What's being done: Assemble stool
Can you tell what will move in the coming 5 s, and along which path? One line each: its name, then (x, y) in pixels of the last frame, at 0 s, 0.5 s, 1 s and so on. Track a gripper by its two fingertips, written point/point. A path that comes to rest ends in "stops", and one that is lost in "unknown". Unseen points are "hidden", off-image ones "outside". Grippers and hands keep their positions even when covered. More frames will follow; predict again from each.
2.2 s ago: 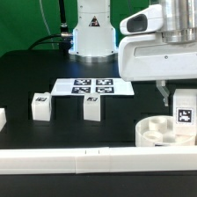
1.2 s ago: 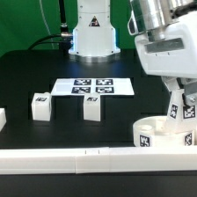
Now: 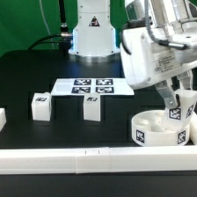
round white stool seat: (161, 129) (157, 127) (153, 126) stops
white tagged stool leg: (180, 111) (173, 112) (168, 112) (166, 112) stops
gripper: (185, 101)/(176, 106) (180, 102)/(165, 106) (172, 94)/(148, 98) (156, 77)/(131, 76) (134, 84)/(114, 84) (127, 88)/(113, 87) (113, 96)/(126, 95) (106, 99)/(133, 97) (93, 99)/(131, 96) (87, 100)/(127, 98) (70, 102)/(109, 101)

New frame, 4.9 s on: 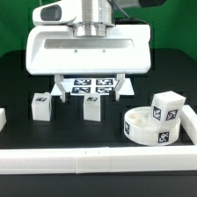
white tagged stool leg: (92, 106) (92, 106) (92, 106) (92, 106) (92, 106) (92, 106) (92, 106) (92, 106) (92, 106) (93, 101) (97, 77)
gripper: (70, 102)/(109, 101) (78, 106)/(115, 103) (82, 106)/(117, 101) (87, 101)/(121, 96) (77, 89)/(110, 90) (73, 93)/(105, 95) (74, 99)/(106, 101) (77, 109)/(109, 110) (83, 111)/(102, 112) (85, 110)/(100, 111) (89, 82)/(106, 82)

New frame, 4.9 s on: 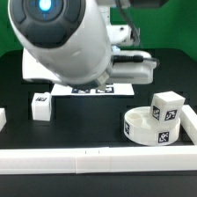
white tagged stool leg: (97, 77) (97, 80) (105, 74) (109, 85) (122, 88) (127, 91) (133, 88) (132, 86) (133, 85) (133, 86) (134, 89)
gripper: (89, 80)/(106, 80) (88, 86)/(105, 86) (96, 76)/(115, 76) (96, 84)/(115, 84) (110, 77)/(132, 77) (116, 78)/(137, 78) (124, 75)/(145, 75) (128, 69)/(147, 70) (125, 70)/(143, 71) (124, 72)/(141, 73) (132, 74)/(148, 75)

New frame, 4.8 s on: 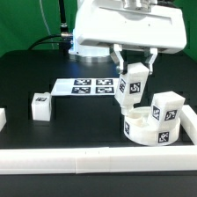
round white stool seat: (152, 126) (152, 126) (152, 126) (149, 125) (146, 125) (144, 125) stops
white tagged stool leg: (165, 112) (165, 112) (164, 112) (163, 111) (161, 111) stops
white tagged stool leg: (132, 87) (138, 90) (139, 95) (136, 96) (133, 97) (131, 97) stops
gripper: (128, 73)/(144, 74) (135, 76)/(151, 77) (131, 82)/(147, 83) (121, 85)/(145, 86) (108, 73)/(141, 73) (101, 64)/(137, 64) (110, 66)/(146, 62) (113, 71)/(142, 65) (115, 74)/(135, 65) (127, 81)/(130, 71) (130, 84)/(120, 73)

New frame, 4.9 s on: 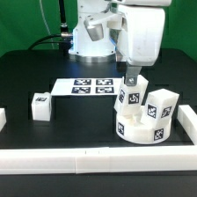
round white stool seat: (144, 125) (144, 125) (144, 125) (141, 125) (139, 125) (137, 125) (138, 124) (140, 125) (143, 126) (147, 127) (153, 128)
white tagged stool leg: (159, 110) (159, 110) (159, 110) (156, 110) (152, 110) (149, 110) (148, 111) (148, 111) (148, 112) (144, 113) (143, 113)
white tagged stool leg: (131, 97) (131, 97) (130, 97) (128, 97) (126, 98) (125, 98) (125, 98) (125, 98) (126, 98) (129, 97) (138, 97)
gripper: (129, 83)/(121, 72) (133, 88)/(119, 76) (130, 91)/(119, 80) (125, 88)/(123, 82) (115, 87)/(124, 82) (114, 86)/(129, 82) (115, 84)/(133, 84) (120, 84)/(138, 86) (124, 82)/(140, 87) (131, 82)/(141, 88) (146, 83)/(149, 89)

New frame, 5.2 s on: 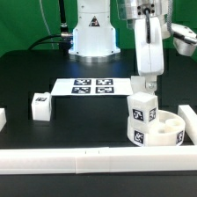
white tagged stool leg: (143, 96) (148, 96) stops
gripper: (152, 83)/(152, 88) (157, 77)/(158, 88) (158, 68)/(165, 78) (152, 70)/(177, 77) (147, 73)/(181, 75) (147, 70)/(185, 68) (148, 74)/(179, 67) (149, 80)/(171, 69) (149, 84)/(162, 72) (147, 89)/(153, 77) (146, 92)/(152, 82)

